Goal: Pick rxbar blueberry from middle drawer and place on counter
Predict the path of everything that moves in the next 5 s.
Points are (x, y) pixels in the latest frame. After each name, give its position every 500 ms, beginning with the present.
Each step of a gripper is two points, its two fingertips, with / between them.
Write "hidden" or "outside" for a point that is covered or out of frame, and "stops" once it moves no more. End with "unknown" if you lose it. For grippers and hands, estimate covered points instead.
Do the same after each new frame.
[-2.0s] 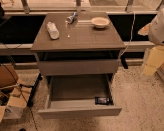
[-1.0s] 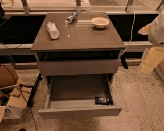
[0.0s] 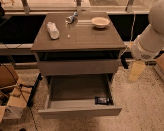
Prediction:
robot gripper with yellow fingers: (130, 82)/(128, 46) (130, 85)/(127, 51) (128, 87)/(125, 54) (125, 90)/(123, 58) (122, 90)/(118, 61) (120, 91)/(117, 64) (118, 93)/(115, 67) (115, 94)/(113, 74) (115, 98)/(114, 75) (112, 102)/(111, 80) (111, 103)/(110, 82)

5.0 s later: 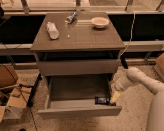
dark blue rxbar snack bar: (102, 101) (102, 101) (102, 101) (102, 101) (102, 101) (102, 100) (103, 99) (103, 98) (104, 99) (106, 100) (109, 98)
robot gripper with yellow fingers: (111, 103)/(110, 82) (107, 104)/(105, 83) (104, 105)/(100, 83) (103, 105)/(100, 84) (102, 105)/(100, 86) (101, 104)/(100, 87) (99, 102)/(99, 88) (99, 98)/(98, 92) (99, 100)/(99, 93) (102, 98)/(101, 94) (105, 95)/(105, 91)

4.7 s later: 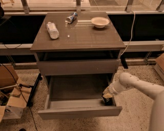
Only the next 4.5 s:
dark blue rxbar snack bar: (107, 99) (110, 98) (116, 91) (121, 70) (124, 51) (126, 38) (123, 36) (120, 34) (117, 35) (113, 35)
robot gripper with yellow fingers: (103, 96)/(103, 93) (106, 94)/(106, 90) (112, 88)/(112, 83) (117, 66)/(117, 62) (120, 46)/(120, 41) (121, 33)/(121, 28) (119, 31)/(119, 26) (115, 29)/(115, 24) (112, 30)/(112, 26) (109, 32)/(109, 28)

